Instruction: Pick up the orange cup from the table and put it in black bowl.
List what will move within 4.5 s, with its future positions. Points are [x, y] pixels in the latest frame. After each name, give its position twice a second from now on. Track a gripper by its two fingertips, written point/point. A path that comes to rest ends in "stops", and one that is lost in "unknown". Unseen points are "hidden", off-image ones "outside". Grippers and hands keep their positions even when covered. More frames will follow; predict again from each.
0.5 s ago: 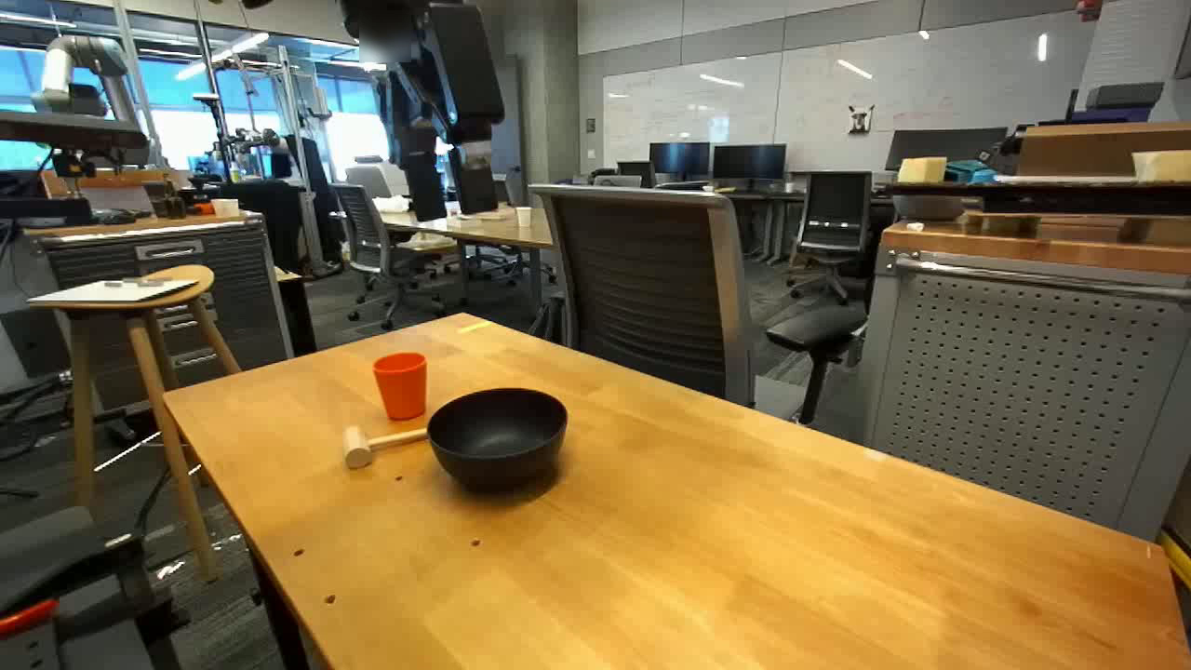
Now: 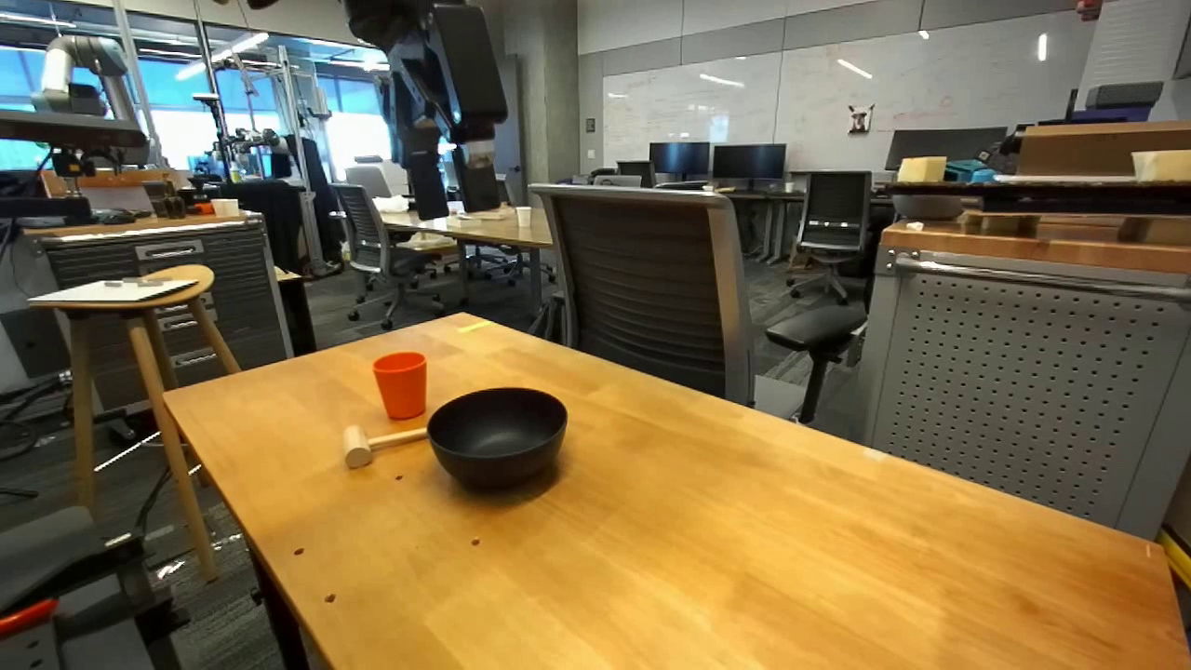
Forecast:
orange cup: [400, 385] [400, 385] [400, 385] [399, 386] [398, 387] [400, 386] [452, 372] [504, 358] [516, 379] [508, 417]
gripper: [486, 207]/[439, 219] [457, 291]/[417, 281] [457, 331]/[416, 319] [446, 379]/[407, 363] [425, 402]/[403, 392] [415, 393]/[412, 392] [492, 335]/[489, 334] [553, 339]/[550, 338] [512, 410]/[509, 408] [532, 430]/[516, 418]

